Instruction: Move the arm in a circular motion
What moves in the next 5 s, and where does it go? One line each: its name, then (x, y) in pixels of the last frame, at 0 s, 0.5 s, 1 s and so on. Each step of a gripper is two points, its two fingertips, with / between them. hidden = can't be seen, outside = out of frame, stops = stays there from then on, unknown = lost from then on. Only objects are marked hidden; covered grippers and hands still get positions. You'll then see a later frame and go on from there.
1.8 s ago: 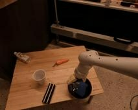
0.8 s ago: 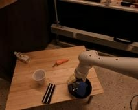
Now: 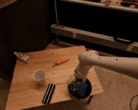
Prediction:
robot's right gripper: (69, 83)/(83, 80) (58, 79)/(70, 72) (45, 68)/(57, 59) (50, 53)/(60, 47) (64, 51)/(75, 46) (78, 55)/(89, 52) (89, 67)/(101, 65) (86, 83)/(97, 77) (67, 89)/(76, 78) (46, 88)/(54, 74) (35, 76)/(43, 64)

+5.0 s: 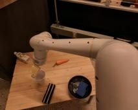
robot's right gripper: (35, 76)/(43, 64) (41, 61)/(50, 52) (52, 55)/(61, 50) (67, 58)/(77, 54) (79, 63)/(90, 61) (87, 77)/(98, 73) (76, 90)/(86, 79) (54, 91)/(63, 77) (37, 81)/(44, 66) (36, 65)/(45, 54) (50, 57)/(60, 50)

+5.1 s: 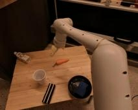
robot's right gripper: (54, 56)/(63, 50) (69, 58)/(79, 54) (81, 65)/(92, 63) (83, 82)/(94, 76) (66, 92)/(76, 80) (46, 90)/(55, 75) (37, 74)/(45, 62) (43, 60)/(52, 51) (58, 56)/(68, 50) (72, 59)/(82, 55) (84, 66)/(95, 64)

